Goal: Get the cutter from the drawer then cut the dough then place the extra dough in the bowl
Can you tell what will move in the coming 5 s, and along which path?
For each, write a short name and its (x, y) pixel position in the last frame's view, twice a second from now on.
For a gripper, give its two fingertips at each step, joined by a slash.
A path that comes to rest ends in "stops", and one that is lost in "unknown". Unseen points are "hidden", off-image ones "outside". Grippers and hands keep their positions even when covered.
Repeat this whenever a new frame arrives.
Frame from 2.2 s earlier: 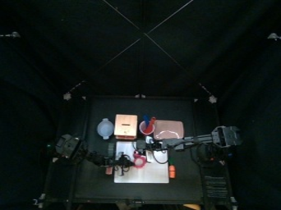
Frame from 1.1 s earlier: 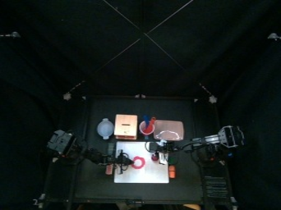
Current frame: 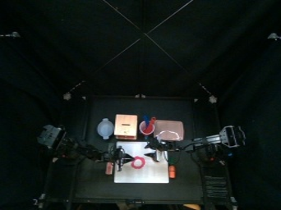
left gripper: (134, 160)/(134, 158) (136, 161)/(135, 152) (135, 163)/(134, 155) (134, 164)/(134, 156) (136, 164)/(135, 157) (137, 164)/(136, 157) stops
right gripper: (144, 148)/(144, 154) (145, 146)/(145, 153) (146, 146)/(145, 153) (146, 146)/(146, 153) (148, 146)/(148, 153) (150, 146)/(149, 152) (151, 146)/(150, 152) (151, 146)/(150, 152) (152, 145)/(151, 152) (153, 144)/(152, 150) (155, 143)/(154, 149)

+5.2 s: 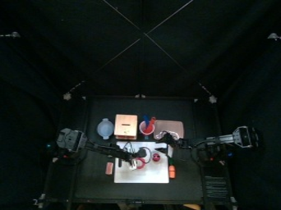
pink dough ring: (138, 163) (138, 162) (137, 161) (134, 155) (127, 146) (117, 137) (109, 131) (107, 128) stops
left gripper: (137, 164)/(136, 160) (136, 163)/(136, 160) (135, 161)/(135, 160) (133, 156)/(133, 154) (126, 148)/(125, 147) (116, 140)/(115, 138) (107, 132)/(106, 131) (106, 128)/(105, 127) (107, 129)/(105, 128) (107, 130)/(105, 127) (109, 130)/(105, 125)

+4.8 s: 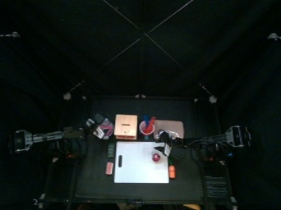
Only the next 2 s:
left gripper: (108, 131)/(103, 125) (111, 129)/(107, 125) (113, 130)/(110, 127) (113, 138)/(109, 134) (113, 149)/(112, 135)

